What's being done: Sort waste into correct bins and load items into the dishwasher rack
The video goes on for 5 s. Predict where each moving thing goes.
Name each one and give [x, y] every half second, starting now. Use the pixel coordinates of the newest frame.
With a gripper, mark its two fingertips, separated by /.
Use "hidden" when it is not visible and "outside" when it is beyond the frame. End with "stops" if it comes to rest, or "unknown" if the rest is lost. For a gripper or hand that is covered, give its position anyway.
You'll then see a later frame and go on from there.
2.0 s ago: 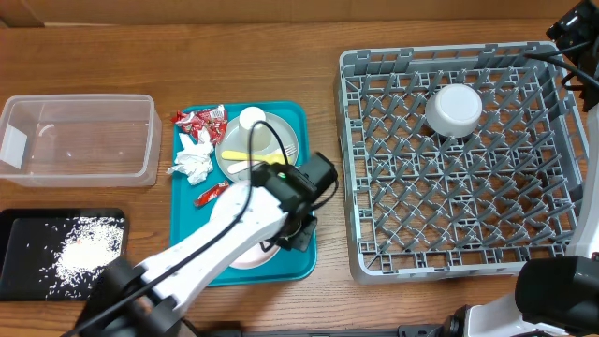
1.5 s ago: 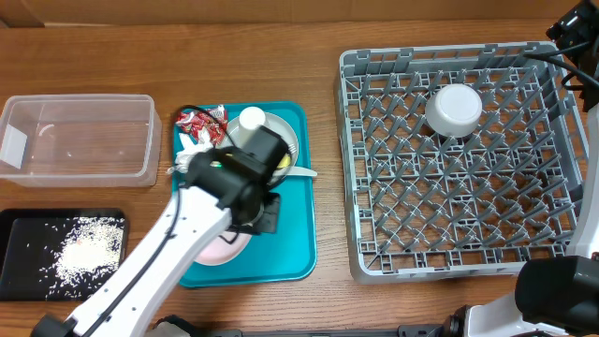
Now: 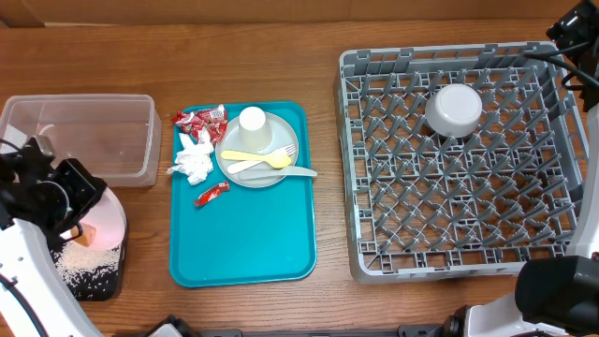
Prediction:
pink plate: [83, 213] [72, 206] [64, 205] [58, 208] [56, 211] [103, 212] [182, 214] [235, 220] [249, 233] stops
orange food piece: [83, 233] [79, 229] [78, 229] [84, 246] [94, 273] [97, 284] [97, 284] [97, 284] [97, 284] hidden hidden
robot's left gripper: [103, 183]/[103, 183] [83, 183]/[83, 183] [69, 191]/[69, 191] [66, 185]/[66, 185] [56, 196]/[56, 196] [114, 170]/[115, 170] [249, 199]/[250, 200] [278, 226]/[278, 226] [275, 228]/[290, 230] [210, 143]/[267, 139] [87, 159]/[138, 126]
robot's right gripper: [576, 20]/outside [576, 20]/outside [576, 20]/outside [576, 20]/outside [576, 20]/outside [576, 20]/outside [576, 20]/outside [576, 20]/outside [576, 20]/outside [515, 34]/[554, 68] [353, 103]/[391, 105]

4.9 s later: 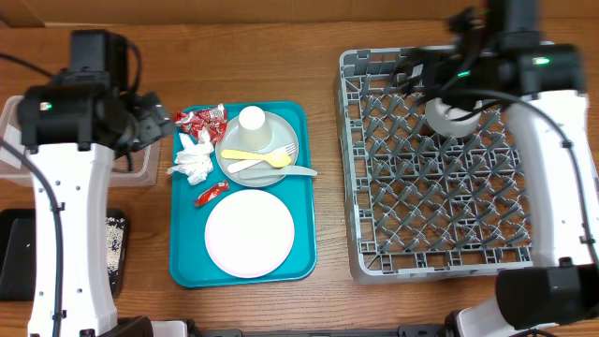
pink plate: [249, 233] [249, 233] [249, 233] [249, 233] [253, 231] [302, 165] [381, 86] [443, 44] [439, 55] [430, 65] [424, 74]
robot's left gripper: [103, 155]/[156, 125] [65, 171]/[114, 133] [65, 171]/[114, 133] [65, 171]/[114, 133] [65, 170]/[114, 132] [65, 170]/[114, 132] [69, 169]/[117, 132] [78, 168]/[125, 134] stops
robot's right gripper: [386, 82]/[428, 92] [291, 174]/[320, 165] [273, 212]/[295, 202] [277, 215]/[289, 210] [292, 217]/[292, 217] [309, 171]/[309, 171] [454, 89]/[454, 89] [495, 60]/[495, 60] [472, 84]/[472, 84] [471, 90]/[471, 90] [461, 100]/[465, 101]

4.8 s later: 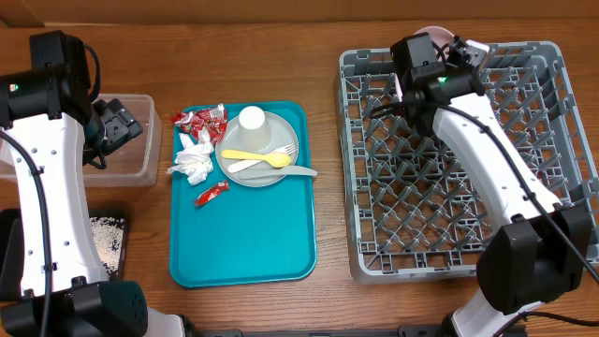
pink plate: [425, 71] [423, 77] [421, 83] stops
robot's left gripper: [78, 171]/[125, 137] [78, 171]/[125, 137] [96, 167]/[142, 134] [148, 152]/[196, 131] [153, 148]/[202, 130] [107, 151]/[152, 124] [93, 150]/[138, 123] stops
robot's right gripper: [465, 99]/[465, 99] [434, 102]/[447, 106] [402, 47]/[454, 66] [389, 48]/[440, 66] [385, 50]/[435, 68] [291, 62]/[339, 64] [245, 111]/[287, 101] [231, 115]/[273, 100] [233, 121]/[274, 108] [236, 128]/[274, 116] [242, 126]/[269, 119]

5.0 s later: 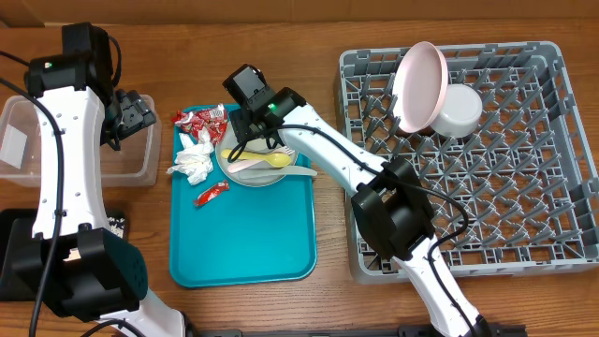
white cup: [254, 127] [268, 116] [335, 78] [482, 74] [556, 97] [536, 118] [525, 131] [520, 139] stops
robot's left gripper: [93, 153]/[139, 126] [93, 153]/[139, 126] [93, 153]/[139, 126] [93, 153]/[139, 126] [93, 151]/[139, 124] [93, 151]/[139, 124] [93, 151]/[139, 124] [93, 150]/[139, 123] [121, 146]/[164, 118] [174, 133]/[219, 119] [157, 153]/[206, 139]
robot's right gripper: [242, 126]/[269, 119] [249, 114]/[276, 108] [340, 42]/[373, 47] [501, 43]/[532, 62] [563, 75]/[590, 98] [535, 99]/[559, 119] [522, 111]/[545, 130] [519, 92]/[558, 125] [502, 48]/[536, 81] [442, 44]/[475, 62] [437, 48]/[477, 62]

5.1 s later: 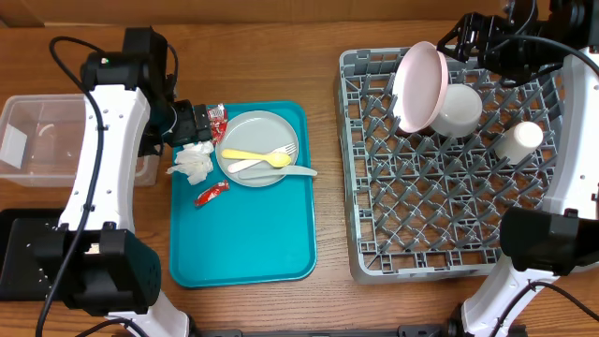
crumpled white napkin: [193, 158] [193, 158] [193, 158] [193, 160] [192, 160] [185, 133] [139, 113] [68, 111] [56, 128] [48, 144] [45, 151]
robot's left gripper: [156, 151]/[205, 139] [168, 151]/[213, 145] [171, 146]/[215, 145] [178, 154]/[218, 157] [191, 163]/[207, 164] [191, 137]/[192, 137] [158, 97]/[159, 97] [64, 105]/[65, 105] [32, 126]/[77, 100] [137, 113]/[179, 99] [185, 145]/[225, 141]

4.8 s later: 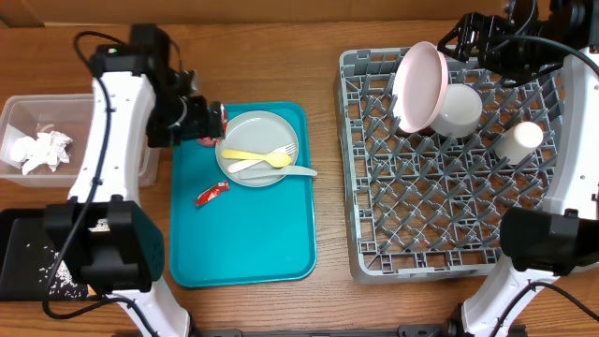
small red wrapper: [212, 194] [212, 194] [212, 194] [212, 194] [212, 194] [206, 189] [201, 169] [198, 117] hidden hidden hidden
robot's left gripper: [181, 143]/[223, 135] [180, 141]/[226, 145] [197, 162]/[227, 188] [199, 163]/[218, 197] [204, 170]/[220, 202] [207, 184]/[209, 189] [215, 171]/[215, 171] [204, 99]/[204, 99] [77, 106]/[116, 104] [134, 99]/[163, 94] [204, 92]/[245, 77]

